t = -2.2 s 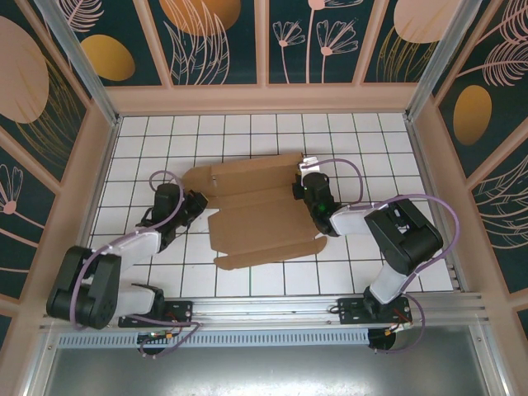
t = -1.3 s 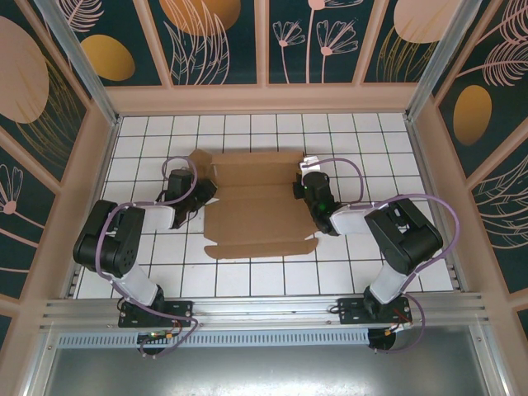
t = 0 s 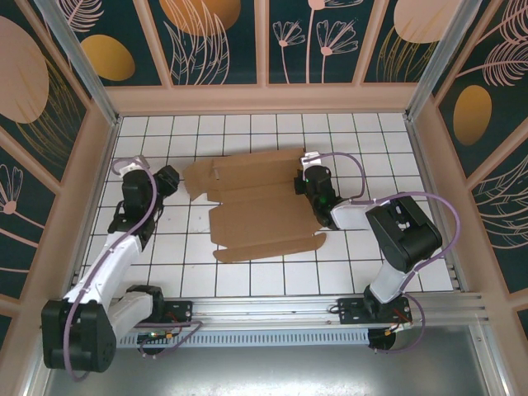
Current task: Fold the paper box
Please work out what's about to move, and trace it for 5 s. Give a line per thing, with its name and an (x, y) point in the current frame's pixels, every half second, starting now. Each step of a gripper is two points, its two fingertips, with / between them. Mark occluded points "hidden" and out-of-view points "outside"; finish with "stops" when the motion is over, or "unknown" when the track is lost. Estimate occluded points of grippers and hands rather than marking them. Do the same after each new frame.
brown cardboard box: (257, 205) (260, 205) (266, 205) (265, 202) (264, 200) (262, 199) (260, 198) (259, 196) (257, 195) (254, 195) (252, 196)
robot's left gripper: (162, 176)/(172, 169) (176, 181)/(184, 176) (194, 190)/(204, 186) (209, 193)/(219, 191) (205, 185)/(215, 183) (201, 180)/(215, 180) (203, 173)/(221, 175) (206, 168)/(225, 173) (209, 165)/(218, 166) (209, 165)/(213, 165) (206, 162)/(211, 162)

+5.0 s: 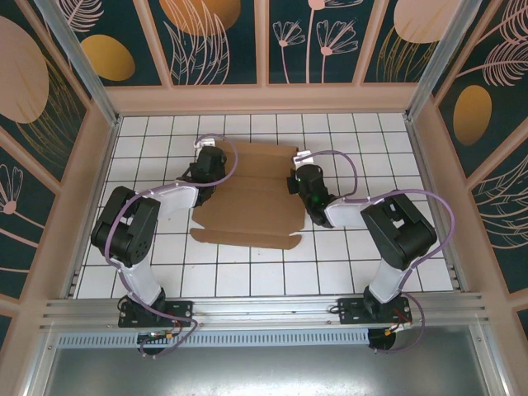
brown cardboard box: (252, 196) (254, 196) (254, 196) (254, 196) (254, 196) (255, 195) (254, 190) (255, 178) (255, 168) (250, 168) (245, 169)
robot's left gripper: (206, 162)/(212, 162) (198, 175)/(218, 173) (189, 164)/(210, 161) (195, 147)/(212, 142) (203, 156)/(214, 152) (201, 154)/(215, 149) (188, 135)/(204, 129) (184, 132)/(201, 124) (179, 120)/(196, 112) (165, 134)/(183, 124) (160, 152)/(178, 142)
robot's right gripper: (297, 168)/(298, 168) (293, 173)/(310, 170) (293, 174)/(315, 167) (292, 149)/(312, 146) (294, 159)/(309, 157) (297, 156)/(314, 154) (274, 138)/(282, 134) (281, 137)/(287, 134) (297, 137)/(303, 136) (270, 183)/(280, 181) (268, 151)/(285, 143)

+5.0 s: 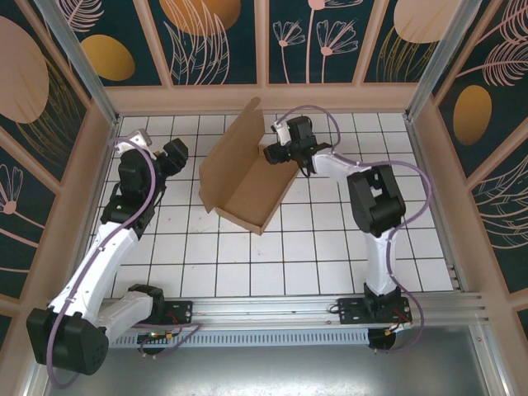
brown cardboard box: (245, 169) (252, 162) (259, 156) (265, 151) (267, 155) (268, 157) (268, 157) (268, 156) (266, 154) (263, 158) (256, 164)
robot's left gripper: (160, 152)/(178, 141) (158, 154)/(175, 143) (159, 153)/(177, 142) (162, 157)/(180, 146) (157, 175)/(175, 162) (192, 139)/(212, 141) (199, 125)/(215, 131) (202, 127)/(216, 133) (214, 129)/(219, 132) (217, 141)/(217, 142) (213, 151)/(219, 154)
robot's right gripper: (268, 151)/(285, 143) (274, 155)/(280, 151) (299, 171)/(303, 170) (308, 181)/(314, 182) (305, 192)/(313, 193) (287, 154)/(298, 151) (320, 144)/(331, 138) (319, 142)/(330, 134) (315, 139)/(319, 135) (307, 143)/(307, 143) (290, 148)/(299, 145)

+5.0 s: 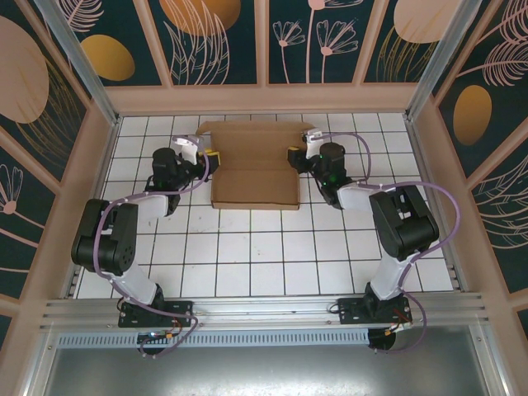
brown cardboard box: (256, 164) (252, 165) (249, 166) (245, 167) (244, 169) (248, 175) (247, 184) (241, 196) (237, 201) (234, 202) (235, 208)
robot's left gripper: (213, 151)/(219, 154) (211, 152)/(218, 154) (207, 151)/(213, 152) (207, 154)/(212, 155) (207, 154)/(213, 155) (210, 163)/(216, 164) (211, 174)/(216, 175) (204, 185)/(208, 185) (211, 193)/(215, 193) (219, 200)/(222, 200) (214, 202)/(216, 202)
robot's right gripper: (290, 148)/(299, 145) (287, 147)/(296, 146) (278, 143)/(287, 143) (278, 145)/(285, 146) (279, 146)/(286, 149) (282, 149)/(289, 153) (285, 162)/(291, 164) (283, 175)/(289, 177) (276, 174)/(282, 175) (271, 173)/(277, 174) (275, 182)/(280, 183)

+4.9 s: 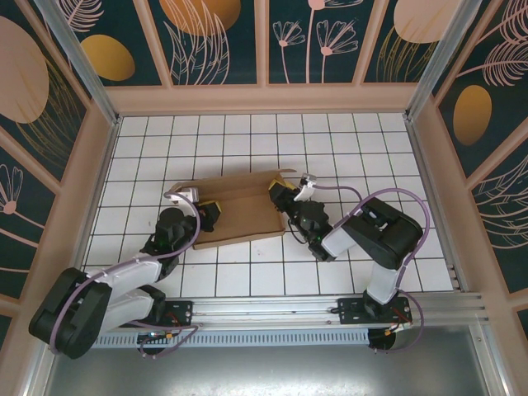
brown cardboard box: (235, 207) (234, 210) (228, 210) (224, 205) (224, 198) (239, 183) stops
robot's left gripper: (215, 202)/(218, 202) (212, 205)/(212, 205) (213, 209)/(213, 209) (216, 210)/(216, 210) (215, 203)/(218, 203) (197, 187)/(203, 187) (184, 162)/(195, 164) (176, 157)/(187, 163) (179, 156)/(189, 162) (164, 154)/(176, 160) (187, 150)/(193, 156)
robot's right gripper: (274, 181)/(280, 181) (274, 184)/(280, 185) (264, 188)/(269, 189) (265, 175)/(271, 176) (273, 178)/(280, 178) (288, 168)/(291, 166) (288, 170)/(293, 162) (290, 163)/(294, 156) (291, 165)/(293, 158) (288, 166)/(290, 159) (285, 167)/(287, 162)

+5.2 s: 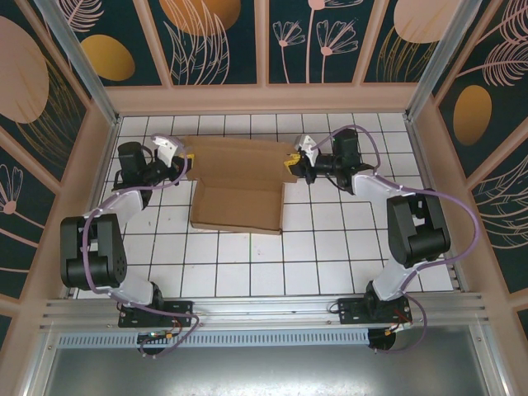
brown cardboard box: (238, 182) (237, 182) (236, 182) (235, 181) (241, 180) (246, 180) (247, 185) (245, 194) (243, 198) stops
robot's left gripper: (191, 154)/(193, 156) (185, 154)/(191, 158) (179, 157)/(183, 160) (183, 160)/(184, 160) (188, 159)/(189, 159) (200, 166)/(201, 166) (205, 174)/(205, 174) (199, 183)/(200, 183) (197, 188)/(197, 188) (196, 188)/(196, 188) (194, 195)/(194, 194)
robot's right gripper: (285, 164)/(285, 162) (288, 165)/(290, 159) (288, 164)/(289, 161) (284, 159)/(284, 158) (280, 143)/(280, 143) (287, 152)/(287, 152) (292, 164)/(292, 164) (292, 175)/(292, 175) (290, 181)/(290, 181) (285, 177)/(285, 177) (285, 188)/(285, 188)

